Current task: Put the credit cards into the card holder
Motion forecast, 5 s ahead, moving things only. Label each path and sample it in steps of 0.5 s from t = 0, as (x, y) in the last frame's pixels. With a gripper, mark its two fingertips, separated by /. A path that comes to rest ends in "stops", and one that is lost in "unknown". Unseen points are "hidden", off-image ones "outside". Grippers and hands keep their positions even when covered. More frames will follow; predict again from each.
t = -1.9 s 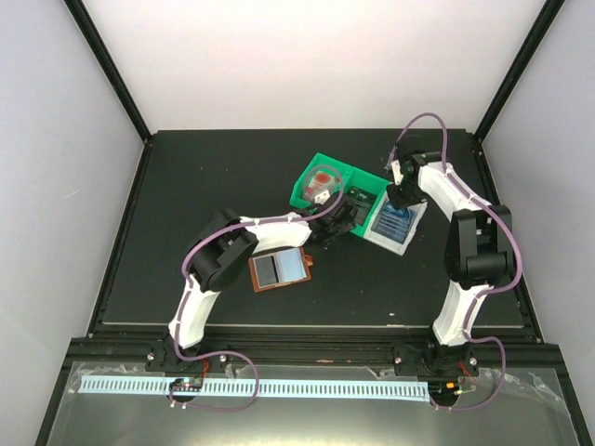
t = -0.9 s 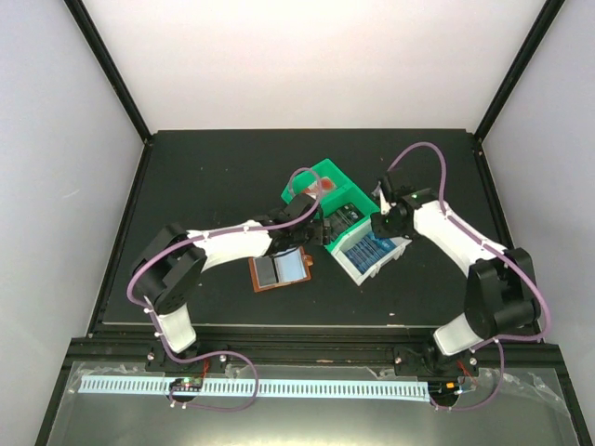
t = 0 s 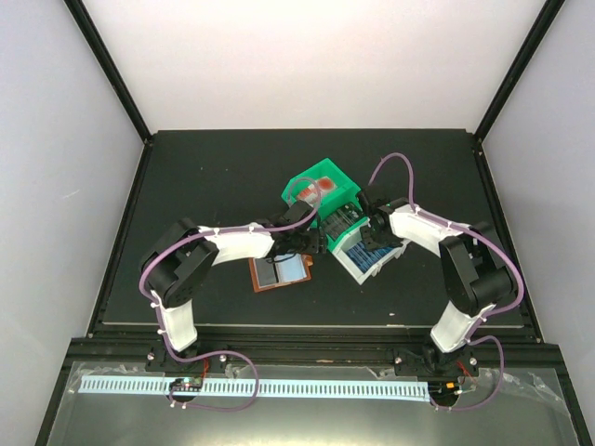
right gripper: (368, 246)/(379, 248) (367, 240)/(378, 243) (368, 241)/(379, 244) (368, 243)/(380, 245) (369, 243)/(381, 244) (371, 242)/(382, 244) (371, 242)/(382, 244) (372, 240)/(384, 242) (377, 236)/(386, 237) (376, 234)/(383, 235) (375, 240)/(381, 239)

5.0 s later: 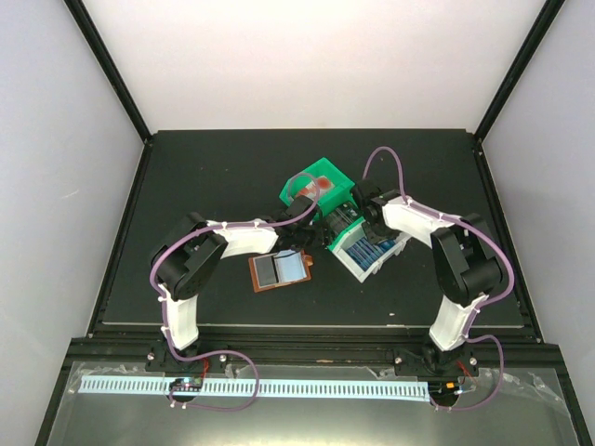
blue credit card: (382, 239) (379, 238) (359, 221) (327, 231) (304, 238) (297, 236) (284, 249) (268, 268) stops
left gripper: (333, 234)/(328, 242) (333, 232)/(328, 242) (318, 213)/(311, 232) (301, 230)/(295, 244) (303, 249)/(301, 254) (296, 245)/(294, 250) (285, 257)/(283, 261) (272, 272)/(270, 277) stops
right gripper: (375, 241)/(381, 239) (375, 234)/(379, 232) (359, 223)/(362, 228) (328, 229)/(330, 233) (306, 235)/(307, 240) (305, 240)/(306, 244) (303, 250)/(305, 257) (299, 262)/(304, 273) stops

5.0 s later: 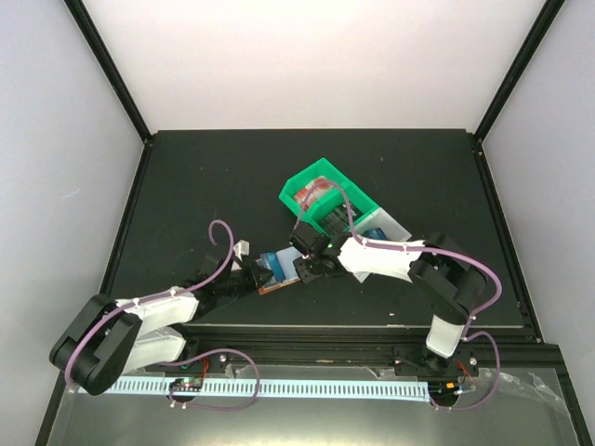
brown leather card holder: (279, 269) (279, 269) (279, 269) (280, 269) (280, 269) (280, 269) (280, 269) (278, 271) (268, 275) (270, 274) (273, 272)
blue credit card: (269, 269) (269, 269) (270, 269) (271, 270) (272, 270) (275, 268) (280, 267) (283, 266) (275, 271) (277, 270) (280, 269)
left gripper: (273, 272)/(271, 277) (273, 273)/(271, 278) (274, 273)/(272, 278) (274, 273)/(272, 278) (275, 274)/(273, 278) (278, 273)/(276, 277) (283, 271)/(281, 276) (289, 268)/(286, 272) (280, 268)/(278, 273) (284, 268)/(281, 273) (287, 268)/(285, 272)

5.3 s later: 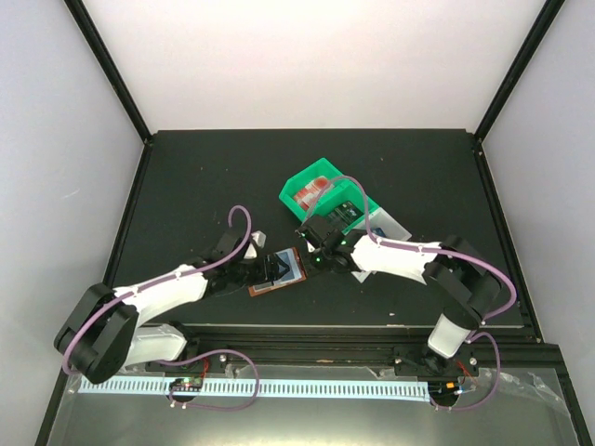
blue credit card: (282, 268) (283, 267) (285, 266) (285, 266) (283, 266) (281, 266) (274, 266) (266, 267) (259, 269) stops
left gripper: (290, 268)/(287, 272) (284, 270)/(282, 274) (279, 272)/(277, 276) (275, 273)/(273, 278) (273, 274)/(271, 279) (271, 275)/(269, 280) (264, 271)/(261, 278) (253, 262)/(250, 272) (245, 251)/(241, 263) (257, 245)/(255, 259) (279, 240)/(276, 254)
right gripper: (304, 259)/(309, 270) (299, 262)/(304, 273) (294, 266)/(299, 275) (289, 268)/(294, 276) (285, 269)/(290, 275) (282, 269)/(286, 275) (274, 266)/(278, 271) (262, 263)/(266, 269) (251, 261)/(255, 267) (289, 223)/(294, 232) (343, 213)/(351, 221)

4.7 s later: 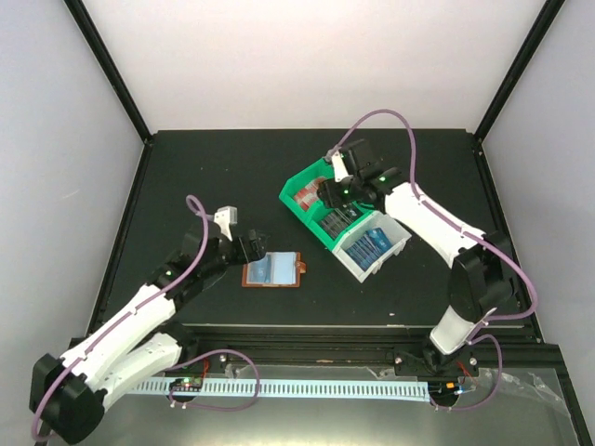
left gripper: (266, 241)/(264, 256) (290, 240)/(287, 252) (305, 232)/(303, 243) (316, 230)/(313, 239) (317, 230)/(314, 240) (319, 230)/(316, 239) (325, 227)/(321, 236) (330, 225)/(325, 235) stops
right gripper: (320, 193)/(326, 205) (362, 230)/(372, 235) (364, 239)/(375, 241) (369, 239)/(380, 241) stops

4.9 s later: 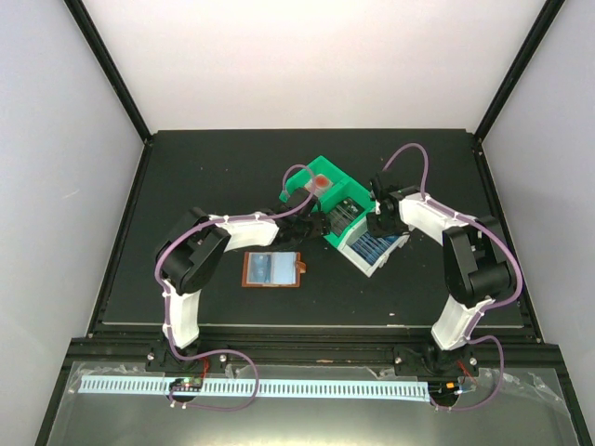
blue credit card: (381, 237) (381, 237) (381, 237) (382, 236) (384, 234) (384, 233) (384, 233) (383, 233) (382, 220) (356, 238) (308, 266)
left gripper: (331, 225)/(326, 234) (331, 224)/(326, 234) (331, 224)/(326, 233) (331, 224)/(326, 233) (332, 224)/(327, 233) (333, 223)/(328, 232) (333, 223)/(328, 232) (334, 224)/(330, 233) (331, 220)/(327, 233) (309, 237)/(305, 249) (275, 263)/(272, 275)
right gripper: (372, 236)/(383, 238) (372, 236)/(383, 238) (372, 236)/(383, 238) (373, 233)/(384, 234) (375, 229)/(386, 231) (375, 229)/(386, 231) (377, 230)/(387, 231) (375, 232)/(383, 232) (377, 223)/(381, 225) (355, 238)/(357, 243) (307, 262)/(309, 267)

